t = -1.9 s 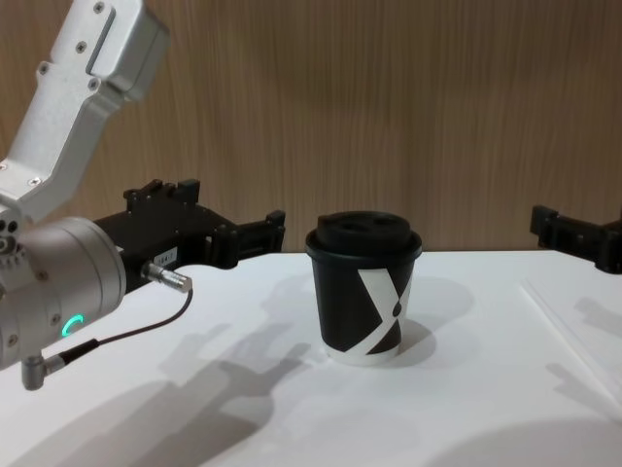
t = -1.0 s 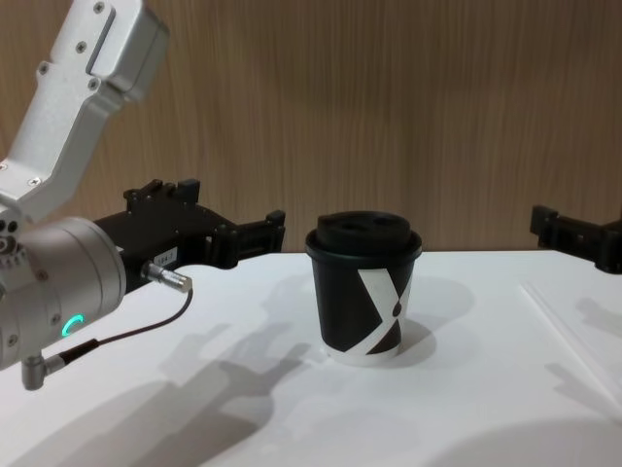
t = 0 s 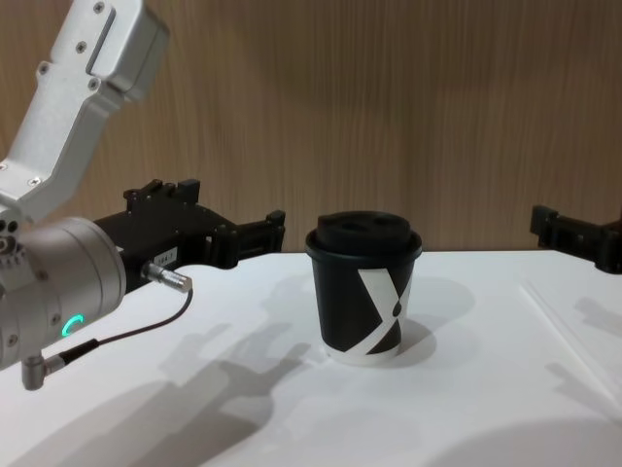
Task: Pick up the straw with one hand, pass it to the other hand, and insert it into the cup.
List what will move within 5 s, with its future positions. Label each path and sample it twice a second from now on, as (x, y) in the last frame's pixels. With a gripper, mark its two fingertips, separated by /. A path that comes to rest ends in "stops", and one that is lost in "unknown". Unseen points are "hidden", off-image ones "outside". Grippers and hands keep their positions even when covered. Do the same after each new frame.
white straw: (574, 344) (574, 344) (574, 344) (574, 344) (574, 344) (574, 344) (574, 344) (574, 344) (574, 344) (575, 344) (558, 337)
right gripper: (537, 223)/(620, 209) (538, 224)/(620, 210) (540, 234)/(620, 220) (543, 263)/(620, 250) (548, 295)/(620, 282) (560, 323)/(620, 311) (570, 350)/(620, 339) (568, 368)/(620, 357) (574, 370)/(620, 360) (592, 369)/(620, 363) (600, 368)/(613, 364)

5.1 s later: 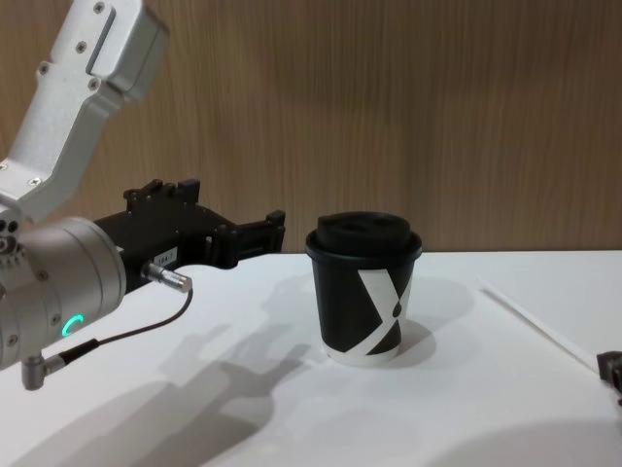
white straw: (554, 335) (550, 276) (530, 164) (490, 53) (463, 19) (417, 10) (400, 9) (404, 14) (409, 17) stops
left gripper: (277, 229)/(191, 194) (277, 229)/(191, 194) (277, 229)/(191, 194) (277, 229)/(191, 194) (277, 229)/(191, 194) (277, 229)/(191, 194) (277, 229)/(191, 194) (277, 226)/(191, 192) (285, 187)/(198, 161) (296, 134)/(207, 119) outside
right gripper: (602, 368)/(611, 364) (598, 311)/(608, 307) (578, 206)/(587, 202) (531, 92)/(539, 88) (465, 18)/(474, 14) (410, 1)/(418, 0) (393, 0)/(402, 0) (394, 0)/(403, 0) (400, 1)/(409, 0) stops

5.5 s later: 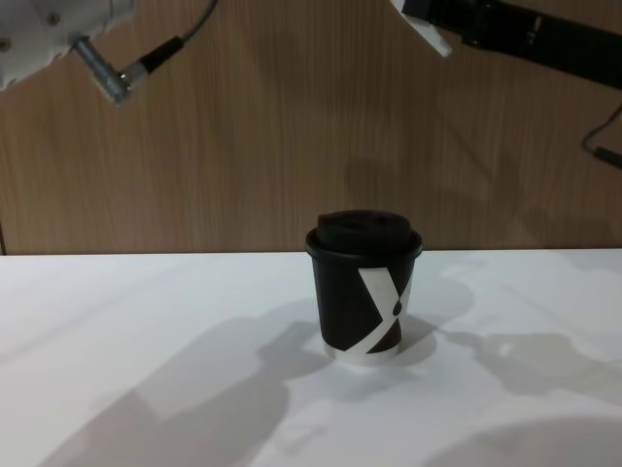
white straw: (412, 18) (412, 18) (412, 18) (412, 18) (412, 18) (412, 18) (411, 17) (401, 15) (380, 13) (358, 10) (352, 32)
right gripper: (405, 4)/(413, 0) (405, 4)/(413, 0) (405, 4)/(413, 0) (405, 4)/(413, 0) (405, 4)/(413, 0) (404, 4)/(415, 0) (399, 3)/(423, 2) (408, 2)/(444, 2) (439, 1)/(485, 1) (470, 0)/(526, 0) (500, 0)/(558, 0)

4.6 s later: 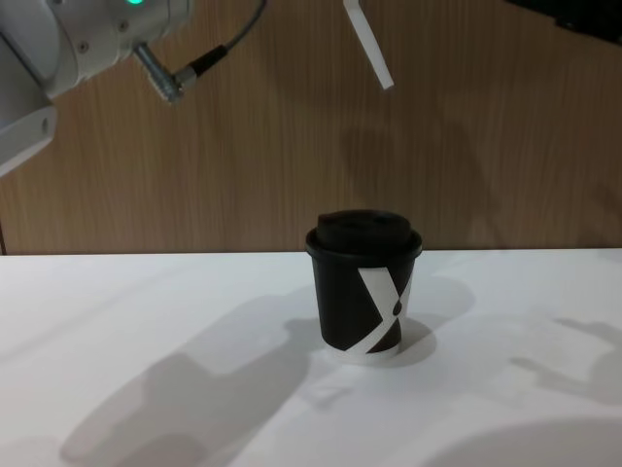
white straw: (354, 10) (352, 37) (365, 79) (375, 91) (380, 92) (383, 90) (380, 98) (377, 106) (376, 115) (376, 128) (379, 146)
left gripper: outside outside (363, 2)/(350, 2) (377, 18)/(363, 20) (385, 21)/(372, 23) (390, 16)/(376, 18) (387, 23)/(374, 25) (385, 31)/(371, 33) (384, 42)/(370, 44) (385, 56)/(371, 58) (387, 74)/(374, 76)
right gripper: (476, 0)/(535, 0) (505, 0)/(564, 0) (517, 0)/(575, 0) stops

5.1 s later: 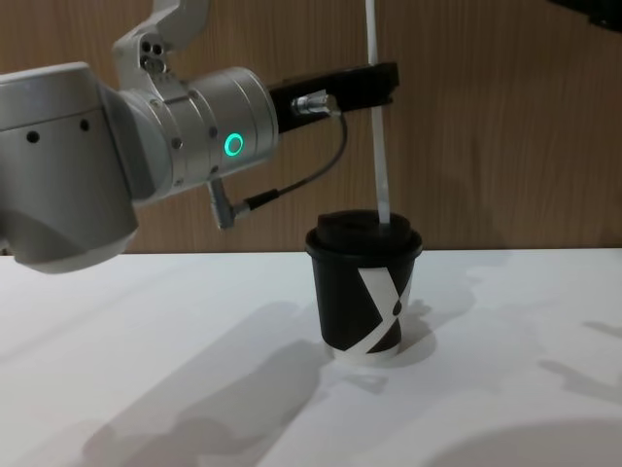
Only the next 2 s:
white straw: (379, 149) (385, 139) (396, 204) stops
left gripper: (388, 77)/(374, 79) (416, 82)/(360, 92) (416, 70)/(354, 81) (391, 63)/(321, 75) (375, 59)/(301, 72)
right gripper: (519, 0)/(577, 0) (519, 0)/(577, 0) (514, 0)/(572, 0) (500, 0)/(560, 0) (503, 4)/(563, 11)

